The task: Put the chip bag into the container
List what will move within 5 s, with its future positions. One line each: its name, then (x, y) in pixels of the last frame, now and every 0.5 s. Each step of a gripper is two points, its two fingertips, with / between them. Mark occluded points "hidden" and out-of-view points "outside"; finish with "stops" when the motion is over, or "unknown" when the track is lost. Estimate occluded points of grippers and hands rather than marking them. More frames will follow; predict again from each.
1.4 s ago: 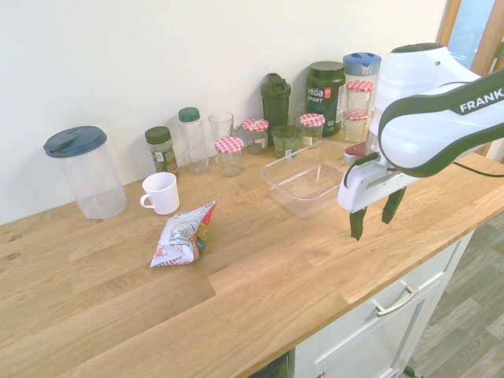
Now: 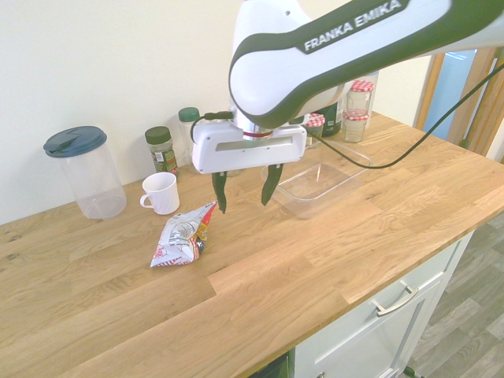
white and red chip bag: (184, 238) (184, 238) (183, 239) (183, 240) (186, 238) (224, 219) (284, 188) (345, 157) (347, 158) (335, 166) (324, 175)
robot gripper: (224, 213)/(265, 206) (192, 215)/(231, 216) (187, 217)/(223, 220) (190, 223)/(214, 226) (198, 220)/(211, 222) (234, 199)/(242, 200) (289, 167)/(296, 168) (343, 135)/(351, 136) (347, 137)/(355, 138) (339, 148)/(347, 149) (330, 158)/(339, 159)

